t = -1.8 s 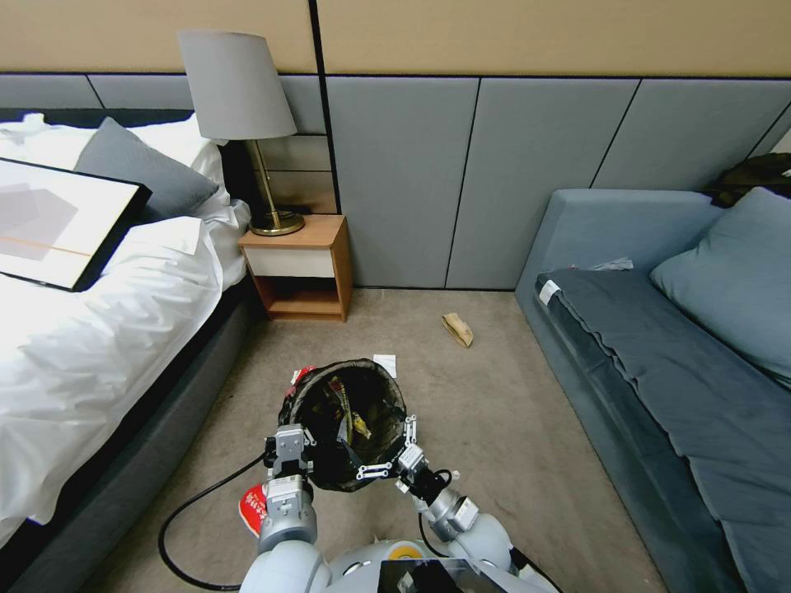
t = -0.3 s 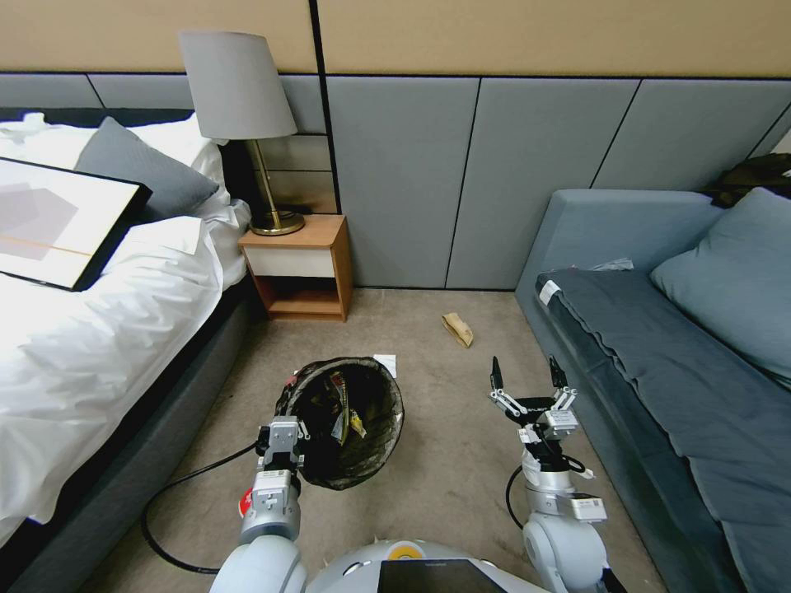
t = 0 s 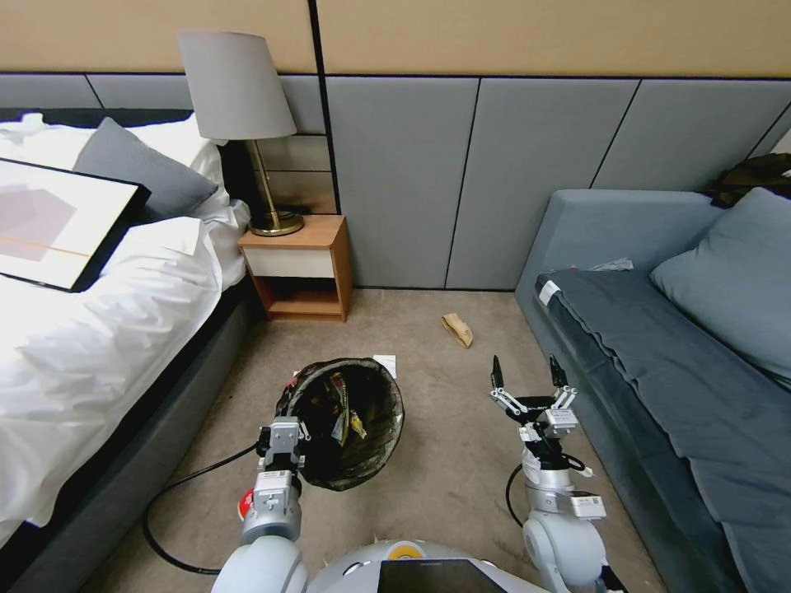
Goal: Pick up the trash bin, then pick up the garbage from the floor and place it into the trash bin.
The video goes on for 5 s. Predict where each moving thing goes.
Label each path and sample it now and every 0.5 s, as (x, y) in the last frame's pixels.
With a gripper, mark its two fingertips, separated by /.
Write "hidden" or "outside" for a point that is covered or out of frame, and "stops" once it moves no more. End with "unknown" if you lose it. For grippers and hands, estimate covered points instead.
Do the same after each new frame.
brown paper bag: (457, 329) (462, 350) (477, 403) (478, 407) stops
white tissue: (384, 368) hidden (382, 467) (382, 473) (382, 479) stops
robot's right gripper: (547, 356)/(494, 358) (545, 354)/(492, 357) (541, 353)/(489, 357) (536, 343)/(482, 351) (530, 342)/(477, 351) (490, 360)/(451, 367) (474, 396)/(445, 406) (487, 403)/(461, 412) (491, 411)/(466, 417) (485, 411)/(473, 414) (480, 411)/(480, 411)

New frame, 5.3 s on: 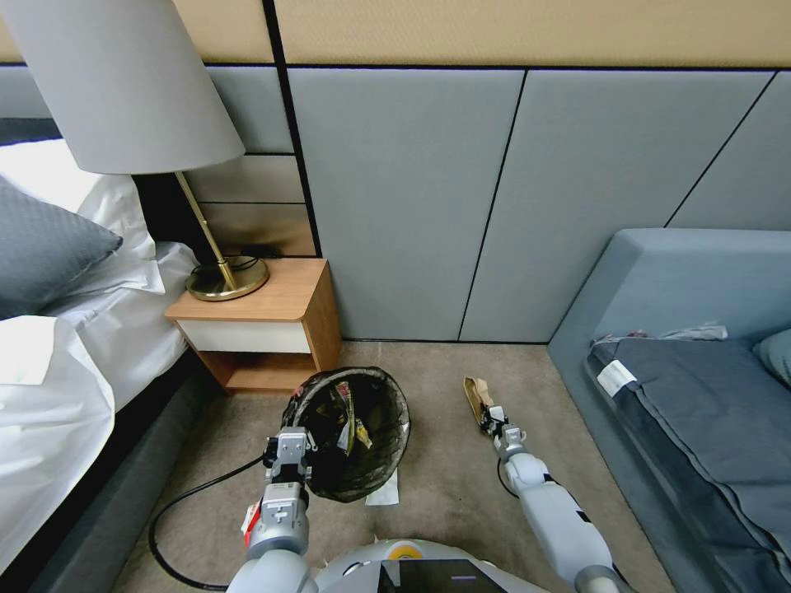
brown paper bag: (480, 405) (482, 363) (440, 323) (371, 373) (356, 399) (354, 406) (353, 415) (355, 421) stops
robot's right gripper: (481, 405)/(481, 405) (481, 356)/(481, 356) (438, 320)/(438, 320) (373, 380)/(373, 380) (360, 402)/(360, 402) (356, 408)/(355, 408) (361, 409)/(349, 420) (377, 401)/(346, 433) (393, 379)/(352, 420) (494, 331)/(440, 350) (520, 342)/(469, 355)

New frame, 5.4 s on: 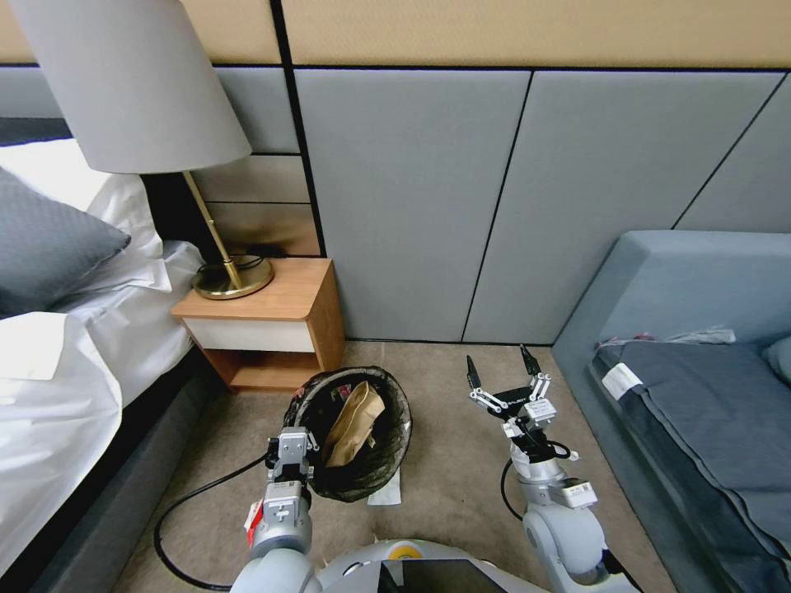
white tissue: (384, 483) (403, 481) (439, 485) (471, 499) (471, 499) (471, 499) (471, 499) (471, 499) (471, 498) (476, 492) (475, 485)
robot's right gripper: (518, 346)/(468, 359) (510, 343)/(459, 358) (506, 344)/(456, 359) (498, 350)/(450, 364) (496, 370)/(451, 380) (495, 441)/(458, 452) (499, 487)/(465, 500) (484, 486)/(453, 499) (487, 492)/(458, 504) (484, 493)/(467, 499) (476, 492)/(475, 492)

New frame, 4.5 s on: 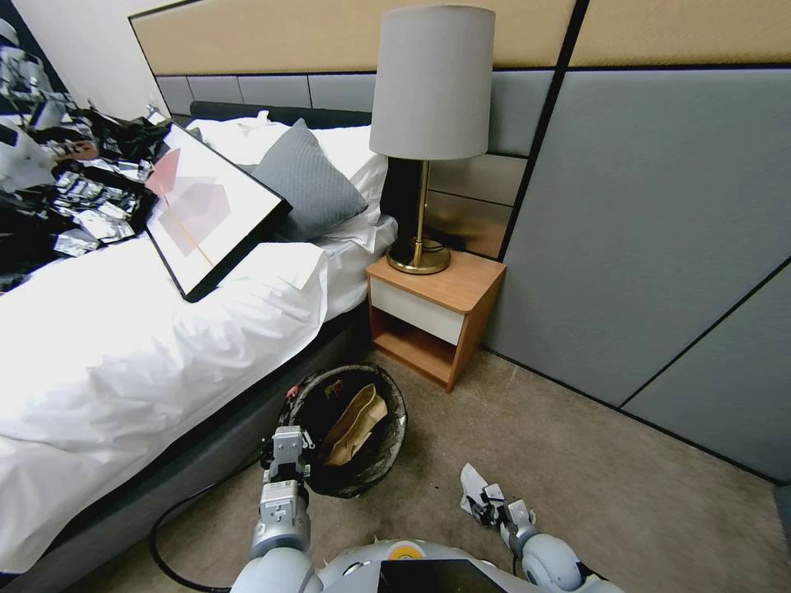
white tissue: (476, 492) (475, 485) (473, 470) (463, 441) (419, 376) (381, 400) (360, 416) (363, 420) (380, 442) (388, 456) (386, 457)
robot's right gripper: (484, 493)/(467, 499) (476, 492)/(475, 492) (476, 486)/(476, 486) (466, 442)/(466, 442) (412, 366)/(411, 366) (366, 405)/(366, 405) (366, 421)/(365, 421) (378, 409)/(361, 430) (390, 402)/(358, 441) (391, 403)/(358, 444) (401, 388)/(367, 427)

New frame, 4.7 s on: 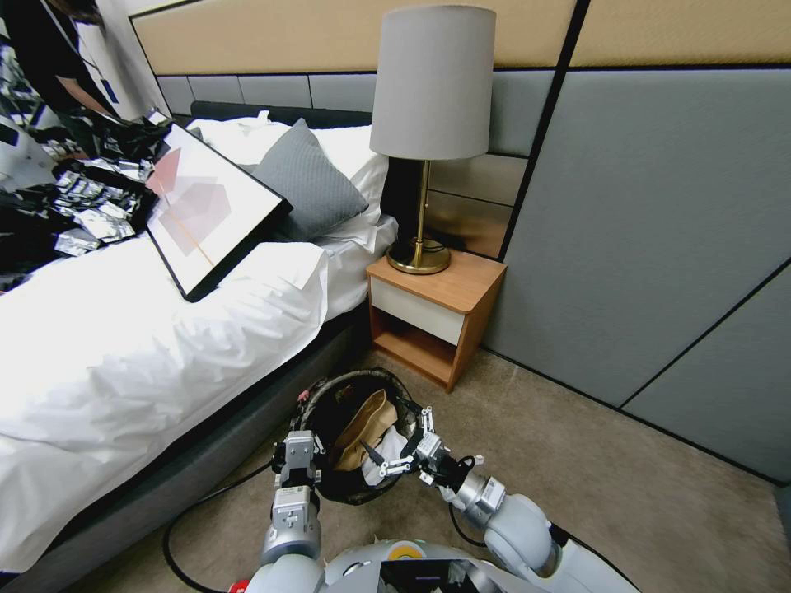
black-lined trash bin: (353, 436) (354, 438) (356, 444) (358, 451) (358, 456) (354, 459) (353, 460) (355, 458) stops
brown paper bag: (363, 431) (364, 433) (366, 439) (368, 447) (368, 453) (363, 459) (360, 460) stops
white tissue: (386, 456) (387, 458) (388, 465) (389, 472) (386, 479) (379, 484) (375, 486) stops
crushed red paper cup: hidden hidden hidden hidden hidden (420, 462) (430, 465) (447, 470) (463, 475) stops
robot's left gripper: (305, 417)/(306, 417) (305, 419)/(306, 419) (304, 424)/(305, 424) (305, 428)/(306, 428) (307, 441)/(308, 441) (301, 448)/(302, 447) (299, 447)/(300, 447) (301, 444)/(302, 443) stops
robot's right gripper: (394, 399)/(361, 439) (414, 365)/(375, 400) (515, 349)/(462, 360) (523, 351)/(470, 360) (519, 352)/(466, 361) (513, 351)/(461, 361) (509, 352)/(458, 362) (507, 353)/(457, 363) (493, 379)/(450, 391) (484, 434)/(451, 451) (488, 448)/(459, 466)

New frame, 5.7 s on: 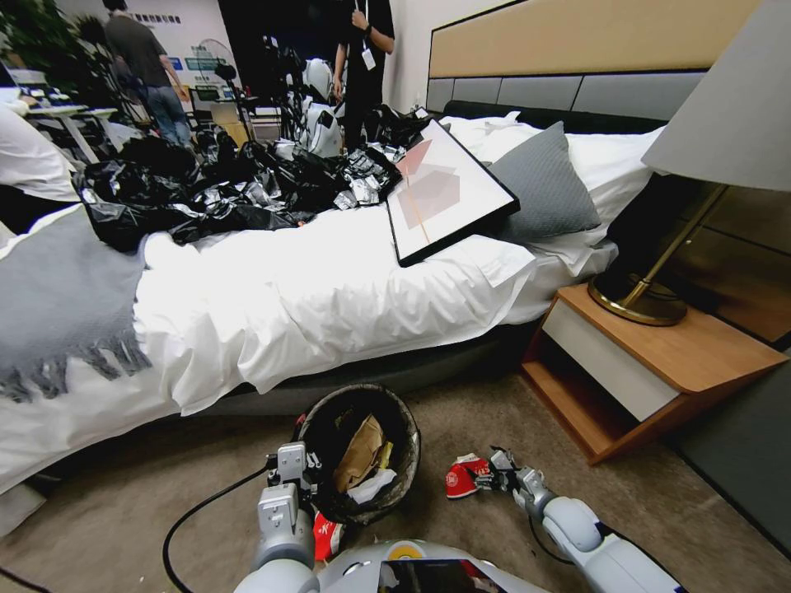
crushed red paper cup: (468, 477) (464, 471) (459, 466) (457, 463) (456, 462) (452, 440) (432, 360) (379, 368) (363, 397) (358, 426) (365, 444)
robot's right gripper: (490, 449)/(466, 470) (488, 451)/(467, 474) (475, 453)/(461, 469) (468, 457)/(465, 460) (468, 457)/(468, 457) (464, 426)/(464, 426) (456, 355)/(456, 355) (413, 356)/(413, 356) (379, 408)/(379, 408) (381, 421)/(381, 421) (389, 438)/(386, 443)

